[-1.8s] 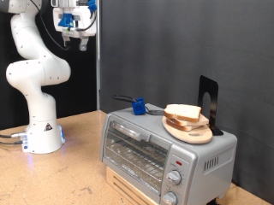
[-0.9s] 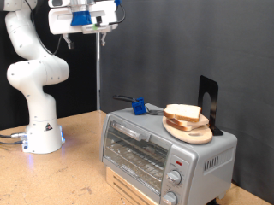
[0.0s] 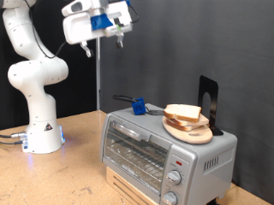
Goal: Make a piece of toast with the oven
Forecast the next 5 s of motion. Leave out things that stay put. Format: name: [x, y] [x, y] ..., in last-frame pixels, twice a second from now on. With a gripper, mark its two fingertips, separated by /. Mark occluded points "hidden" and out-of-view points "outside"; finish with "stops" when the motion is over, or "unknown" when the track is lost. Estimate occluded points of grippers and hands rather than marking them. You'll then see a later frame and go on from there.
glass toaster oven door with handle: [134, 154] [134, 154] [134, 154] [134, 154] [134, 154] [134, 154] [132, 156] [128, 158] [125, 160] [122, 163] [118, 167]
gripper: [94, 57]/[118, 50] [97, 63]/[121, 56] [103, 81]/[127, 75] [105, 87]/[129, 80] [99, 106]/[123, 102] [98, 122]/[123, 118] [89, 132]/[115, 129] [76, 140]/[104, 138] [73, 142]/[100, 140] [71, 145]/[100, 143] [67, 153]/[97, 153]

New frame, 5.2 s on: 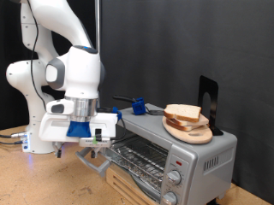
glass toaster oven door with handle: [115, 170] [110, 176] [106, 185] [104, 193] [104, 195] stops
gripper: [61, 157]/[91, 157] [53, 163]/[83, 165] [45, 176]/[75, 180] [47, 191]/[75, 197] [53, 190]/[82, 193] [64, 172]/[92, 167] [80, 160]/[105, 148] [98, 130]/[117, 110] [101, 115]/[119, 96] [118, 93]/[129, 77] [120, 87]/[126, 75]

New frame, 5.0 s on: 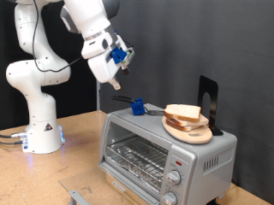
gripper: [120, 87]/[126, 75] [131, 66]/[131, 61] [125, 62]/[130, 57] [123, 73]/[127, 67] [129, 88]/[131, 82] [134, 102]/[137, 95] [139, 107]/[140, 98] [140, 106]/[141, 98] [140, 99]/[143, 91] [137, 99]/[137, 91] [137, 102]/[138, 94]

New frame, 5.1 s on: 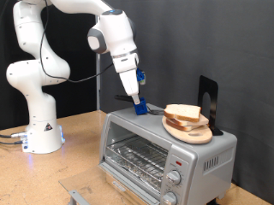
gripper: [137, 103]/[138, 95] [138, 106]/[138, 99] [140, 109]/[140, 102] [141, 110]/[141, 103] [141, 109]/[141, 104] [140, 109]/[141, 105] [140, 109]/[141, 105] [140, 112]/[141, 104] stops

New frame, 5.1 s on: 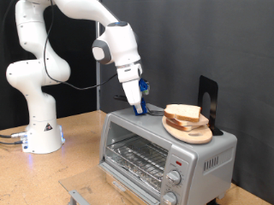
black spatula with blue grip block: [143, 106] [143, 105] [143, 105] [144, 107] [144, 107] [145, 107] [145, 107] [145, 107] [146, 106] [146, 105] [148, 104]
gripper: [140, 112]/[141, 105] [141, 110]/[141, 106] [141, 110]/[142, 106] [141, 111]/[142, 105] [142, 111]/[142, 104] [142, 111]/[141, 104] [143, 111]/[141, 104] [143, 111]/[141, 104] [143, 110]/[142, 104] [143, 109]/[143, 105] [146, 107]/[147, 104]

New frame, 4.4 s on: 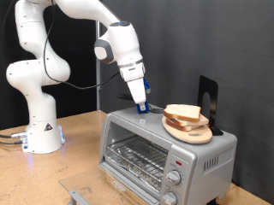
black spatula with blue grip block: [146, 105] [147, 104] [149, 103] [150, 104] [149, 105] [149, 105] [149, 105] [149, 104] [150, 102] [154, 93] [151, 86]
gripper: [143, 109]/[142, 105] [146, 107]/[147, 104] [147, 106]/[148, 103] [146, 107]/[148, 101] [146, 109]/[148, 101] [146, 109]/[147, 102] [146, 109]/[148, 103] [146, 108]/[147, 104] [148, 106]/[149, 103] [152, 96]/[152, 93] [146, 88]/[146, 85]

